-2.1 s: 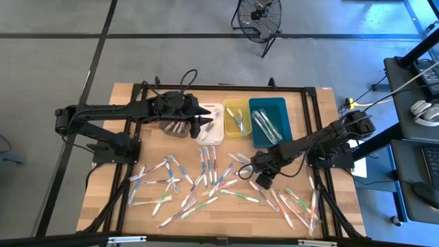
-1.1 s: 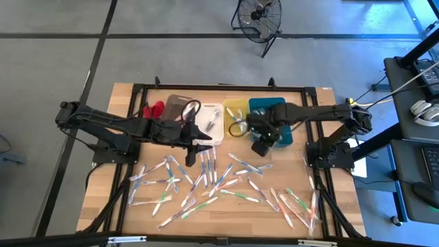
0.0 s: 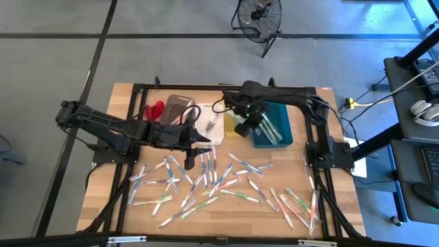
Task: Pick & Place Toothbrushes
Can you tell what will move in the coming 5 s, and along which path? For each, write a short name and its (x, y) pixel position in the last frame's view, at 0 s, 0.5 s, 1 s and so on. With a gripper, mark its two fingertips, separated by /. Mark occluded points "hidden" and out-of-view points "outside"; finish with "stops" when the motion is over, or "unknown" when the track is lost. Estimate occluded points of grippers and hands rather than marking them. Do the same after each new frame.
robot's right gripper: (255, 130)/(255, 129) (251, 126)/(252, 126) (248, 126)/(249, 125) (246, 125)/(248, 123) (245, 126)/(249, 122) (246, 123)/(253, 117) (253, 126)/(258, 115) (260, 150)/(263, 140) (280, 170)/(282, 163) (288, 174)/(291, 169) (292, 196)/(295, 190)

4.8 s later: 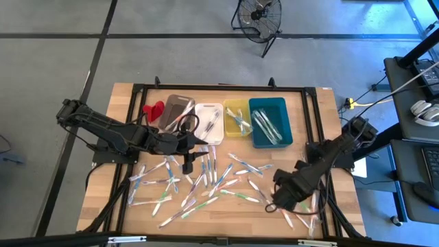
green wrapped toothbrush: (302, 204) hidden hidden hidden hidden hidden hidden hidden hidden (282, 174) (281, 164)
orange wrapped toothbrush: (313, 212) (313, 212) (313, 212) (313, 212) (313, 212) (313, 212) (313, 212) (311, 210) (310, 209) hidden (300, 191)
robot's left gripper: (208, 144)/(209, 152) (210, 142)/(211, 150) (211, 141)/(212, 149) (211, 141)/(213, 149) (211, 147)/(212, 155) (211, 148)/(212, 156) (212, 147)/(212, 155) (214, 152)/(215, 160) (214, 164)/(214, 172) (211, 172)/(211, 181) (209, 175)/(208, 183)
robot's right gripper: (293, 188)/(295, 183) (295, 199)/(297, 194) (295, 205)/(298, 197) (298, 205)/(302, 198) (300, 205)/(304, 197) (299, 206)/(304, 198) (301, 203)/(303, 199) (299, 201)/(300, 200) (291, 197)/(291, 197) (280, 177)/(280, 177) (274, 162)/(275, 162)

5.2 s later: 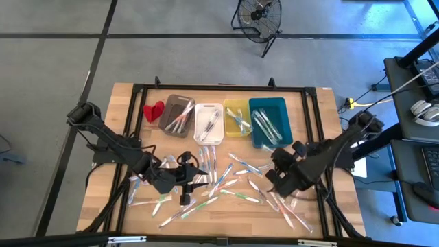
green wrapped toothbrush: (281, 157) (280, 130) (272, 113) (271, 118) (270, 122) stops
robot's right gripper: (276, 156)/(277, 156) (277, 129)/(277, 129) (272, 114)/(272, 114) (270, 119)/(270, 119) (270, 123)/(270, 123) (270, 122)/(270, 122) (267, 123)/(271, 119) (269, 134)/(274, 130) (279, 165)/(284, 159) (291, 179)/(296, 172) (302, 190)/(302, 181)

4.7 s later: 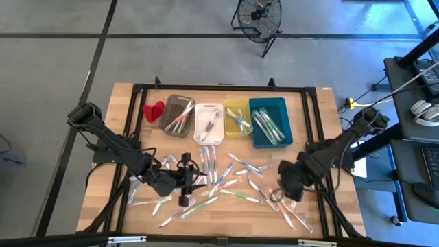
orange wrapped toothbrush: (300, 191) (300, 191) (300, 191) (300, 191) (300, 191) (300, 194) hidden hidden hidden hidden (281, 196)
robot's left gripper: (207, 176)/(207, 184) (209, 171)/(209, 179) (209, 171)/(210, 179) (211, 171)/(211, 180) (211, 171)/(211, 180) (211, 171)/(211, 180) (211, 171)/(211, 180) (212, 186)/(210, 195) stops
robot's right gripper: (294, 185)/(297, 176) (305, 192)/(302, 182) (304, 197)/(299, 188) (301, 200)/(295, 191) (301, 201)/(296, 194) (298, 199)/(297, 198) (296, 199)/(296, 199) (295, 200)/(295, 200) (294, 198)/(294, 198) (296, 200)/(296, 200) (280, 199)/(280, 199)

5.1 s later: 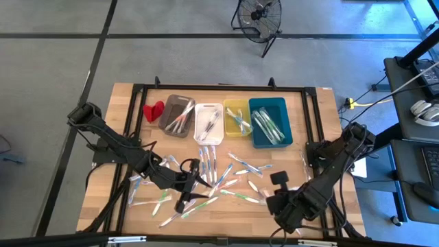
orange wrapped toothbrush: (281, 196) (246, 202) (234, 201) (228, 199) (224, 197) (222, 198) (222, 197) (222, 194) (212, 172) (202, 149) (190, 120)
robot's left gripper: (212, 188)/(209, 197) (215, 180)/(213, 189) (223, 190)/(221, 199) (227, 192)/(225, 201) (228, 193)/(226, 200) (227, 197)/(227, 198) (227, 197)/(227, 198) (227, 197)/(227, 198) (224, 184)/(224, 185) (212, 154)/(212, 155) (193, 120)/(194, 121)
robot's right gripper: (274, 198)/(274, 198) (237, 206)/(237, 206) (228, 207)/(228, 207) (223, 200)/(223, 200) (220, 197)/(220, 197) (221, 200)/(221, 200) (222, 203)/(221, 200) (223, 203)/(223, 186) (233, 213)/(234, 196) (237, 214)/(237, 199) (237, 213)/(238, 198)

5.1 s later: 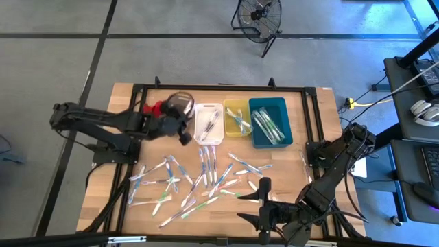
orange wrapped toothbrush: (187, 113) (180, 102) (182, 109) (183, 115) stops
robot's left gripper: (191, 116)/(192, 117) (181, 104)/(181, 105) (180, 112)/(181, 113) (181, 116)/(181, 116) (180, 117)/(181, 118) (179, 115)/(183, 119) (179, 111)/(185, 117) (178, 135)/(183, 141) (188, 156)/(190, 164) (205, 163)/(206, 172) (207, 166)/(208, 174)
robot's right gripper: (237, 214)/(238, 198) (237, 211)/(237, 197) (236, 211)/(236, 196) (236, 210)/(236, 194) (236, 209)/(236, 194) (236, 212)/(236, 197) (237, 212)/(237, 196) (241, 223)/(239, 210) (256, 225)/(255, 213) (275, 208)/(279, 198) (267, 196)/(271, 187)

